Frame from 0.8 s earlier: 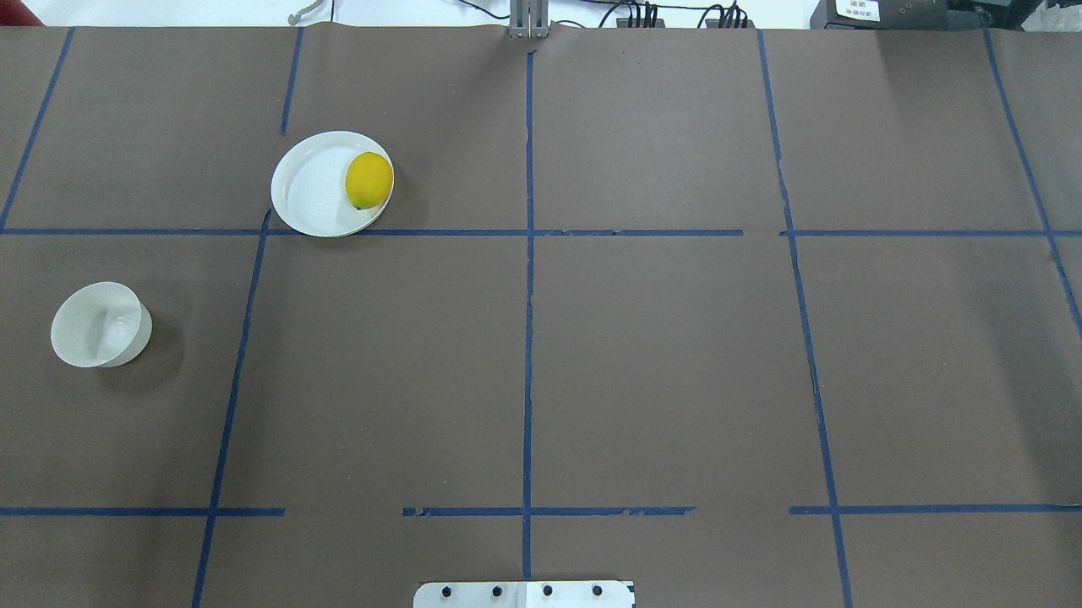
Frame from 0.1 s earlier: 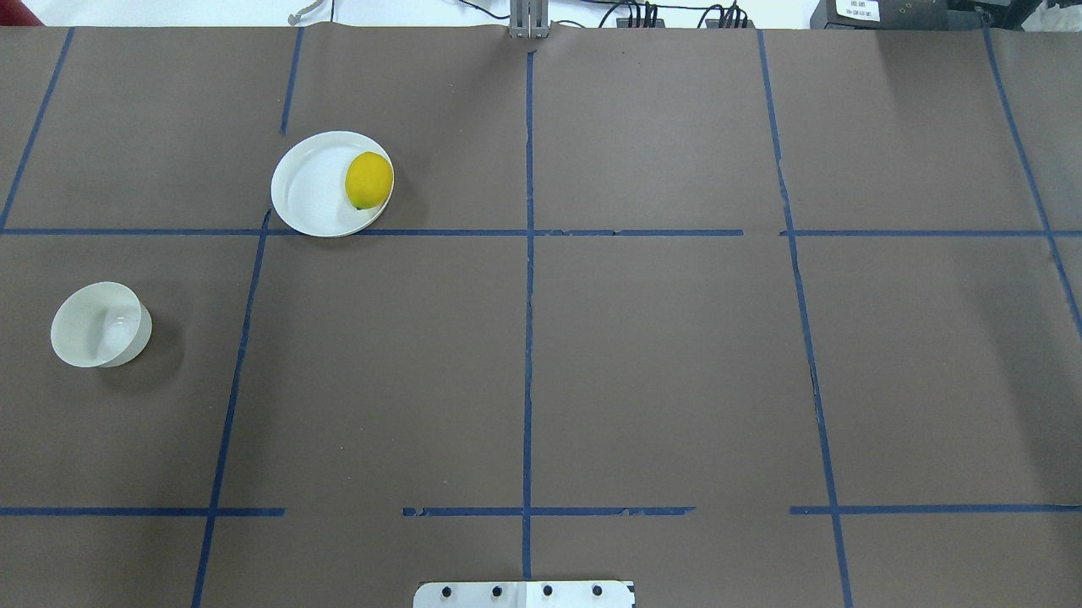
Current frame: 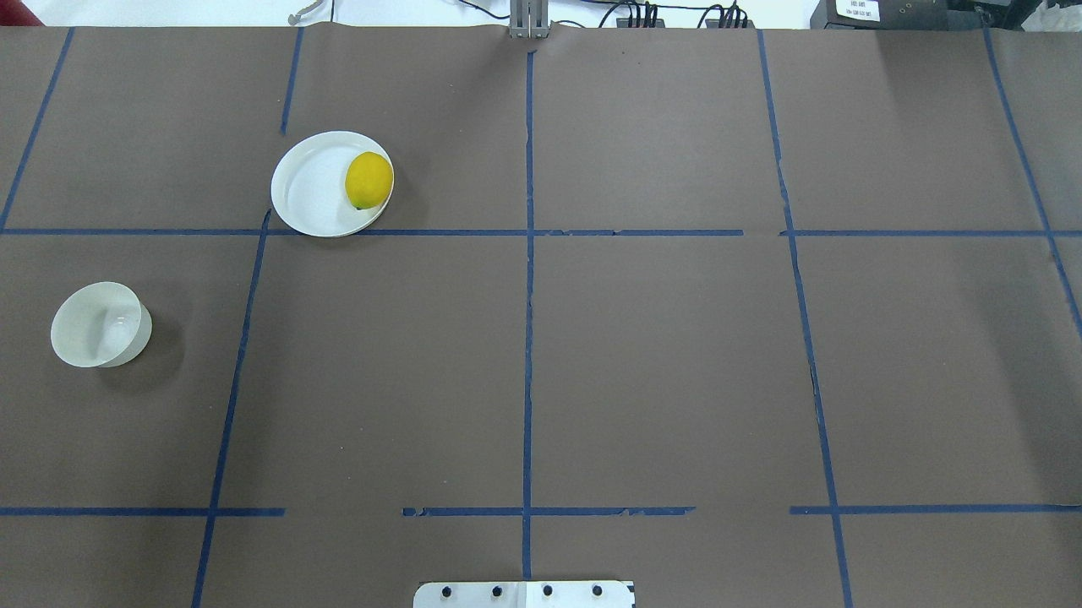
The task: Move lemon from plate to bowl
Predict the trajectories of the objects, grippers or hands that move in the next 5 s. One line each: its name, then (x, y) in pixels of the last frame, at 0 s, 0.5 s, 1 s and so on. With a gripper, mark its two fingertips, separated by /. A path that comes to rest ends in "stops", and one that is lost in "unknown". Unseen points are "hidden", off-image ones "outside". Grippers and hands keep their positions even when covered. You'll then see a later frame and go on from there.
yellow lemon: (369, 179) (369, 179) (369, 179) (369, 179) (369, 179) (368, 179) (367, 180) (340, 164) (245, 155) (110, 231) (64, 275)
robot's left gripper: outside outside (34, 147)/(97, 165) (239, 141)/(302, 145) (310, 156)/(369, 155) (335, 174)/(391, 172) (346, 187)/(396, 186) (333, 169)/(373, 167) (236, 151)/(280, 154) (102, 230)/(149, 239) (49, 279)/(95, 284)

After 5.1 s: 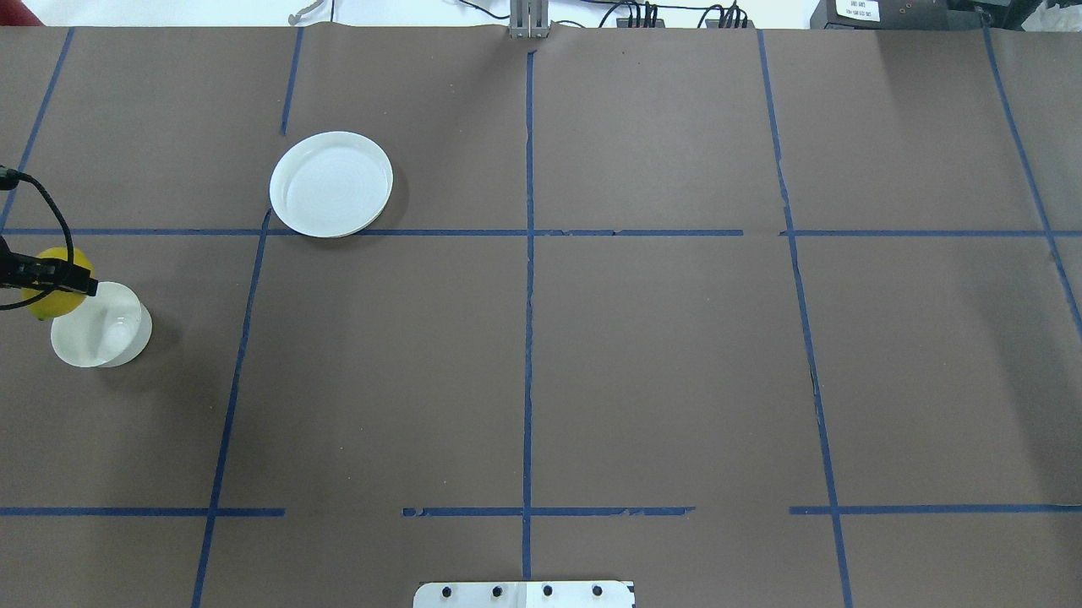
yellow lemon: (57, 282) (71, 297) (86, 312) (111, 322) stops
robot's left gripper: (48, 283)/(94, 287) (60, 299)/(104, 301) (73, 311)/(116, 314) (56, 314)/(117, 318) (22, 314)/(82, 320) outside outside outside stops

